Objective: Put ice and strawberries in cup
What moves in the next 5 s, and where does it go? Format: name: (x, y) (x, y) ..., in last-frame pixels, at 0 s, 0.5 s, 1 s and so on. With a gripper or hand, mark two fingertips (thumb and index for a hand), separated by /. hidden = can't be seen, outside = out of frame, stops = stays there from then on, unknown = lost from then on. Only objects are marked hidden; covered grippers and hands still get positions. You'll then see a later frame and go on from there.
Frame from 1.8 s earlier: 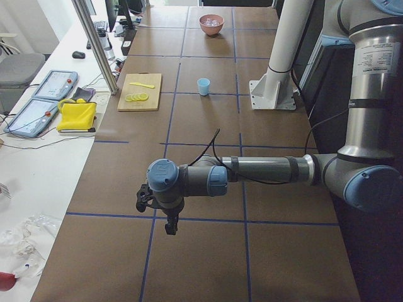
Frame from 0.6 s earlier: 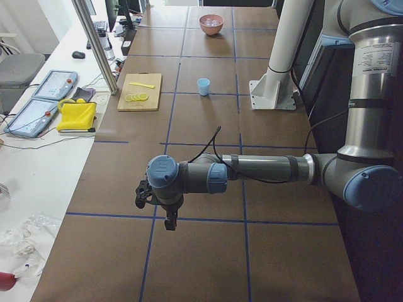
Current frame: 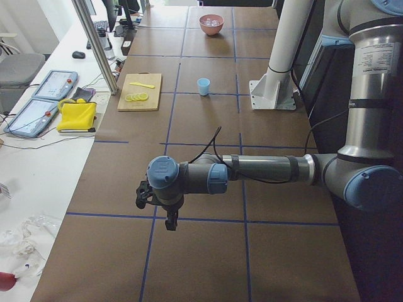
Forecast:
robot's right gripper: (199, 4)/outside (201, 10)/(197, 5) (204, 16)/(200, 11) (206, 21)/(202, 17) (207, 22)/(203, 19) (207, 23)/(204, 20) (208, 24)/(205, 20) (208, 24)/(206, 21) (208, 24)/(206, 21) (208, 23)/(206, 22) (207, 21)/(205, 19)

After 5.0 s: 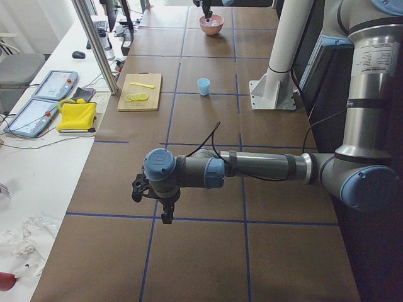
clear ice cube: (208, 22) (205, 35) (203, 48) (200, 61) (202, 73) hidden hidden hidden hidden hidden hidden
robot's right gripper: (207, 21)/(205, 19) (201, 15)/(200, 13) (195, 31)/(194, 30) (199, 61)/(199, 59) (202, 76)/(202, 74) (203, 79)/(203, 76) (203, 80)/(203, 74) (203, 80)/(202, 71) (198, 62)/(198, 53) (200, 36)/(197, 27) (202, 17)/(198, 8)

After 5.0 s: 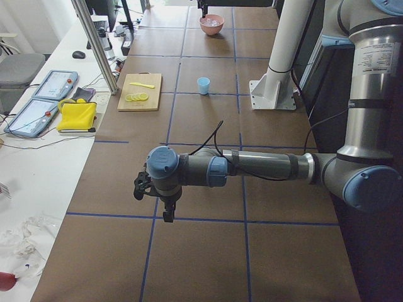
robot's right gripper: (202, 17)/(198, 9) (208, 12)/(202, 5) (211, 18)/(206, 12) (212, 19)/(208, 14) (213, 20)/(209, 16) (214, 20)/(211, 18) stops

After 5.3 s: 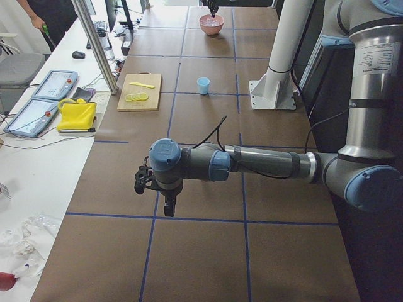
clear ice cube: (213, 18) (207, 30) (201, 43) (200, 56) (204, 71) (206, 78) (206, 78) hidden hidden hidden hidden
human hand: (46, 26)/(43, 31) (48, 26)/(45, 31) (50, 25)/(47, 30) (51, 25)/(48, 29) (52, 24)/(48, 28) stops
robot's right gripper: (212, 17)/(211, 15) (199, 17)/(198, 16) (195, 38)/(194, 37) (201, 61)/(201, 59) (205, 75)/(205, 73) (205, 77)/(205, 75) (205, 78)/(205, 75) (205, 78)/(205, 73) (203, 76)/(203, 68) (199, 71)/(199, 63) (201, 46)/(199, 38)

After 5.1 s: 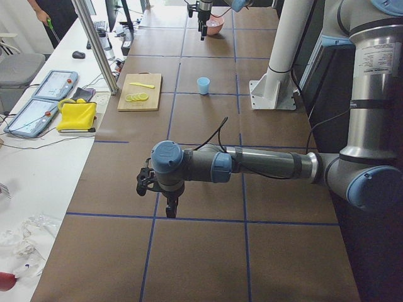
robot's right gripper: (201, 40)/(198, 31) (203, 22)/(198, 14) (207, 16)/(202, 9) (209, 18)/(204, 12) (209, 20)/(203, 14) (208, 20)/(204, 16) stops

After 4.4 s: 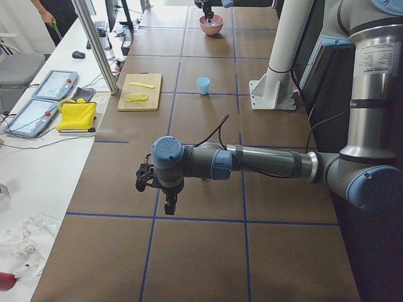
clear ice cube: (211, 23) (211, 23) (211, 23) (211, 21) (210, 19) (209, 16) (199, 20) (199, 43) (201, 62) (204, 74) (205, 78)
robot's right gripper: (208, 21)/(205, 18) (209, 21)/(206, 18) (210, 21)/(206, 18) (210, 21)/(207, 18) (208, 20)/(207, 19) (208, 15)/(206, 14) (198, 18)/(197, 17) (197, 43)/(197, 41) (202, 67)/(202, 65) (203, 75)/(203, 73) (204, 78)/(204, 76)

